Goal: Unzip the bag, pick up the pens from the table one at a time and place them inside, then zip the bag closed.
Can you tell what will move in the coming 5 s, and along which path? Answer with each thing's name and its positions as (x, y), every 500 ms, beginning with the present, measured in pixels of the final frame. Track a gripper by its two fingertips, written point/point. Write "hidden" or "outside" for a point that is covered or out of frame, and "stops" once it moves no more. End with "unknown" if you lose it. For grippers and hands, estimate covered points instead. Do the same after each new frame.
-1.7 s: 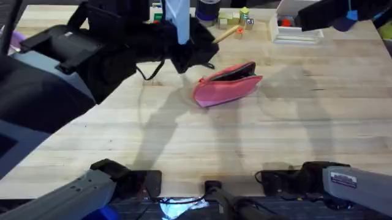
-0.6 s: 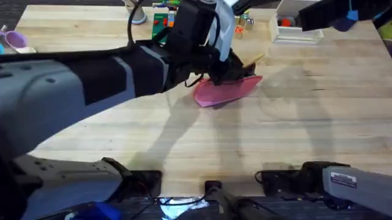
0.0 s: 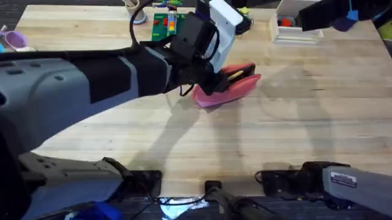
robot's left gripper: (226, 80)/(226, 80) (216, 72)/(229, 87) (216, 58)/(235, 79) (185, 51)/(209, 69) (158, 54)/(186, 72) (145, 61)/(174, 78) stops
robot's right gripper: (298, 16)/outside (298, 16)/outside (296, 16)/outside (266, 11)/outside (223, 17)/outside (198, 38)/(216, 21) (194, 45)/(212, 30) (185, 56)/(202, 44) (184, 67)/(200, 53) (186, 69)/(202, 54) (193, 63)/(199, 57)

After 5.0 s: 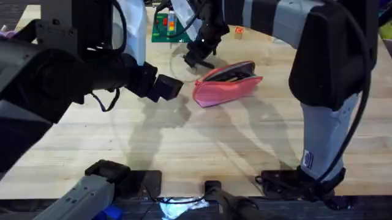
black pen: (198, 62) (199, 60) (203, 54) (215, 38) (231, 32) (249, 36) (248, 64) (239, 70) (231, 75) (225, 78) (226, 79)
robot's right gripper: (193, 63)/(199, 57) (196, 59)/(196, 59) (201, 53)/(201, 53) (209, 31)/(209, 31) (224, 26)/(224, 26) (239, 28)/(239, 28) (250, 61)/(250, 61) (247, 65)/(247, 65) (231, 77)/(231, 77) (222, 81)/(222, 80) (227, 94)/(216, 69)

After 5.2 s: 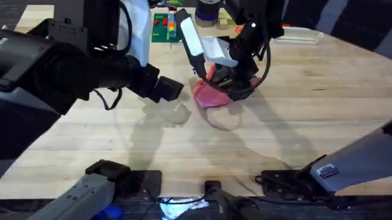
robot's left gripper: (146, 67)/(174, 83) (154, 61)/(175, 87) (139, 58)/(158, 83) (147, 66)/(162, 90) (155, 76)/(166, 95) stops
robot's right gripper: (227, 95)/(217, 69) (227, 88)/(224, 57) (222, 85)/(225, 55) (218, 77)/(225, 48) (206, 66)/(222, 41) (192, 73)/(210, 48) (192, 74)/(210, 50) (183, 82)/(200, 60) (186, 90)/(201, 70) (191, 90)/(201, 76) (194, 86)/(199, 80)

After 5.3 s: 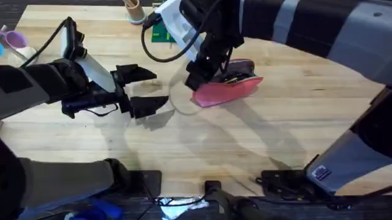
robot's left gripper: (156, 76)/(166, 95) (156, 76)/(166, 95) (156, 76)/(166, 95) (156, 76)/(166, 95) (156, 73)/(166, 93) (170, 65)/(179, 89) (187, 68)/(193, 89) (192, 69)/(198, 90) (194, 75)/(196, 82) (195, 78)/(195, 78) (196, 78)/(196, 78)
robot's right gripper: (194, 85)/(197, 82) (195, 83)/(195, 83) (195, 82)/(195, 82) (191, 72)/(191, 72) (189, 66)/(189, 66) (189, 66)/(189, 66) (189, 66)/(189, 66) (189, 66)/(189, 66) (189, 67)/(189, 66) (190, 66)/(190, 66) (202, 62)/(202, 62)

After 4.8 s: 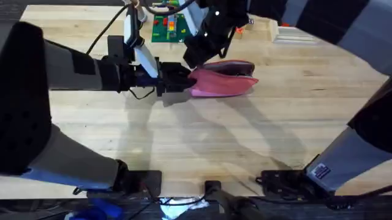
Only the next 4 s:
robot's left gripper: (195, 78)/(195, 78) (196, 78)/(196, 78) (197, 78)/(197, 78) (198, 79)/(198, 79) (198, 79)/(198, 79) (197, 79)/(198, 79) (195, 79)/(195, 80) (193, 70)/(199, 90) (187, 63)/(197, 82)
robot's right gripper: (195, 63)/(195, 63) (215, 59)/(215, 59) (241, 54)/(242, 54) (256, 53)/(257, 53) (258, 62)/(258, 62) (256, 66)/(256, 66) (259, 44)/(287, 45) (253, 35)/(284, 25) (255, 34)/(287, 19)

